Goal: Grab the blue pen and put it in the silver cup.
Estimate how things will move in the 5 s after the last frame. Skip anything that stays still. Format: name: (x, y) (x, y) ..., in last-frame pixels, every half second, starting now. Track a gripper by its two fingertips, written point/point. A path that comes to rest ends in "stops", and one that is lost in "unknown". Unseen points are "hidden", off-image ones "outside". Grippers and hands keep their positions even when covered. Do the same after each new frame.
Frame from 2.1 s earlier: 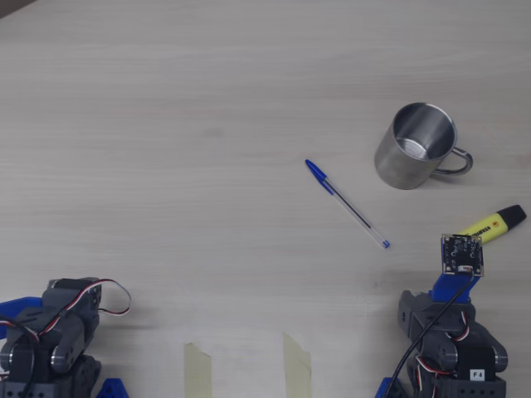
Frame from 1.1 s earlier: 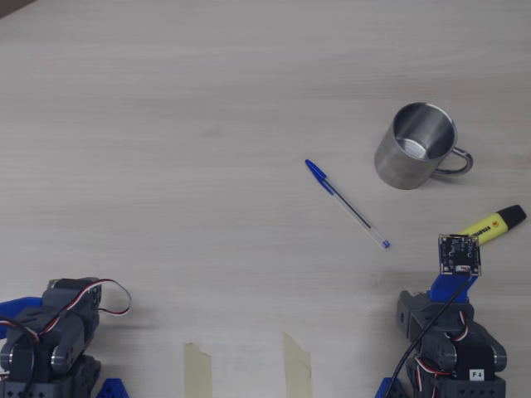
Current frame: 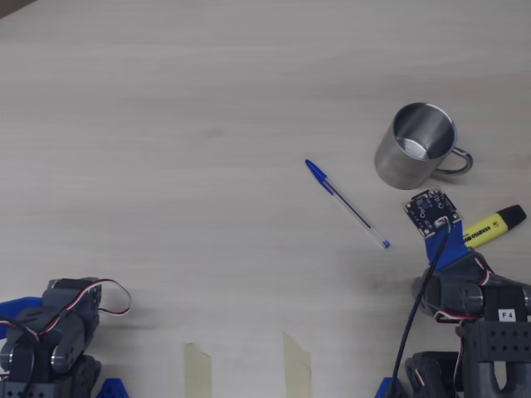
gripper: (421, 272)/(428, 255) (414, 245)/(419, 228) (407, 221)/(409, 204) (391, 198)/(390, 181) (365, 188)/(363, 171) (337, 177)/(335, 161) (320, 170)/(318, 154) (316, 172)/(316, 156) (313, 182)/(314, 166) (322, 202)/(324, 188) (325, 205)/(327, 191)

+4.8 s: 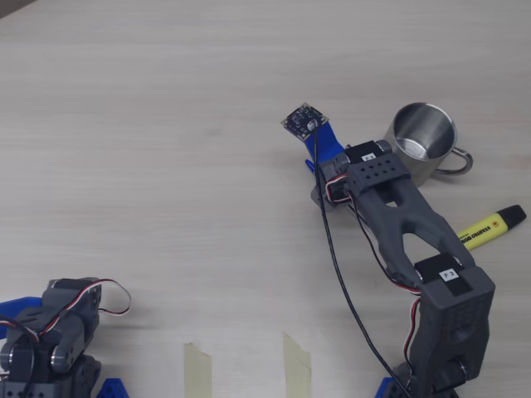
blue ballpoint pen: (348, 203) (339, 210) (340, 212) (337, 204) (334, 192) (325, 165) (328, 121) (362, 90) (401, 68) (446, 60) (465, 74)
gripper: (325, 204)/(327, 190) (328, 206)/(329, 204) (328, 207)/(328, 204) (326, 200)/(327, 197) (321, 178)/(322, 175) (315, 151)/(316, 148) (320, 108)/(322, 105) (353, 78)/(355, 75) (405, 55)/(409, 53) (450, 49)/(454, 48) (466, 67)/(470, 66)

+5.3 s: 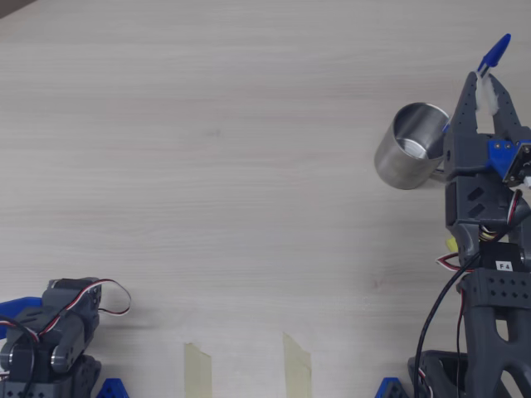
blue ballpoint pen: (476, 83) (462, 90) (454, 87) (451, 81) (446, 88) (440, 97) (434, 113) (430, 123) (426, 122) (421, 119) (421, 119)
gripper: (481, 70)/(485, 68) (468, 79)/(472, 78) (455, 76)/(459, 75) (453, 68)/(457, 66) (453, 64)/(456, 63) (444, 85)/(447, 84) (437, 103)/(440, 102) (432, 115)/(435, 113) (434, 115)/(445, 108) (453, 90)/(465, 84) (470, 89)/(475, 87)

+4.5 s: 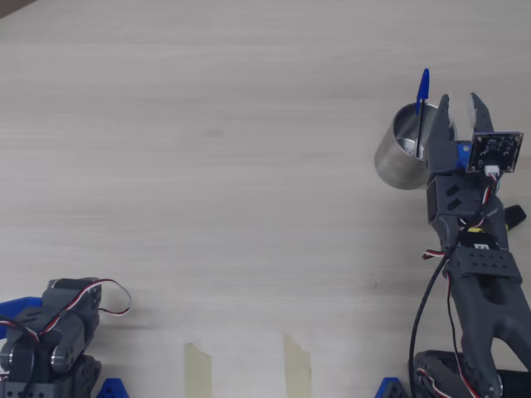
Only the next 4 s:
gripper: (453, 90)/(465, 84) (470, 89)/(475, 87) (469, 126)/(470, 125) (464, 155)/(464, 155) (439, 197)/(439, 197) (425, 242)/(425, 242) (408, 279)/(408, 278) (406, 289)/(406, 289) (407, 289)/(407, 289)

